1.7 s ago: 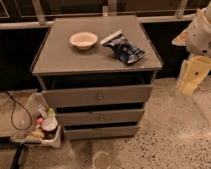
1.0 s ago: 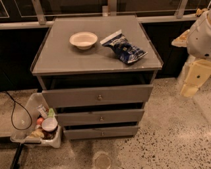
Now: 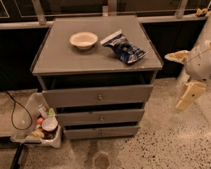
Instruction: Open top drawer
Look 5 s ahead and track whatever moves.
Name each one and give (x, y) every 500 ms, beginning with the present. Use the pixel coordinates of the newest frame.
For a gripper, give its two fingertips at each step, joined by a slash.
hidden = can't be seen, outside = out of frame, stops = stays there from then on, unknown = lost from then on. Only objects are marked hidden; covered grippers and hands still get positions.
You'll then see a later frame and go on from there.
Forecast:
robot gripper: (165, 57)/(177, 110) (164, 57)/(175, 110) (157, 60)/(166, 110) (150, 63)/(154, 108) (146, 67)/(146, 107) (141, 71)/(139, 108) (134, 76)/(133, 113) (128, 81)/(128, 117) (127, 80)/(125, 115) (127, 78)/(124, 111) (128, 79)/(125, 111)

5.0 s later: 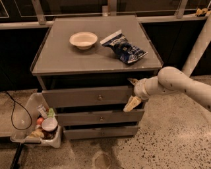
robot gripper: (128, 79)/(125, 111) (128, 79)/(123, 107) (127, 82)/(123, 100) (126, 84)/(123, 95) (126, 84)/(124, 95) (126, 86)/(124, 96) (126, 86)/(124, 96) (126, 86)/(124, 96) (126, 86)/(123, 103) (126, 87)/(125, 99) (126, 88)/(125, 98)

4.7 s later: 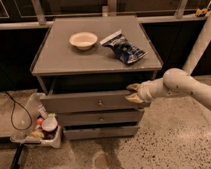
robot gripper: (126, 88)/(125, 97) (127, 88)/(125, 98) (127, 89)/(126, 98) (127, 89)/(126, 98) (127, 89)/(126, 98) (128, 88)/(128, 115) (128, 89)/(126, 114) (128, 91)/(127, 105) (128, 92)/(127, 102) stops

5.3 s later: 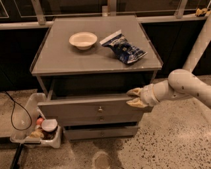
gray top drawer: (97, 93) (97, 94) (97, 95) (97, 96) (97, 98) (97, 99) (97, 100) (97, 101) (97, 102) (97, 105) (97, 106)
robot gripper: (127, 93)/(126, 102) (129, 93)/(130, 119) (129, 95)/(130, 119) (128, 99)/(128, 111) (128, 101)/(129, 111) (129, 103)/(129, 113) (129, 104)/(129, 114) (129, 106)/(130, 119) (130, 108)/(132, 127) (131, 112)/(133, 129) (132, 116)/(133, 127)

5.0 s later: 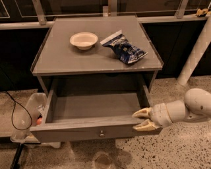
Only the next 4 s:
gray top drawer: (97, 106) (97, 107) (97, 107) (97, 107) (97, 108) (97, 109) (97, 111) stops
robot gripper: (132, 116)/(133, 127) (132, 117)/(133, 128) (132, 118)/(133, 129) (132, 117)/(133, 131) (133, 113)/(140, 146) (133, 120)/(136, 137) (134, 125)/(135, 136) (134, 127)/(135, 139) (135, 128)/(136, 140)

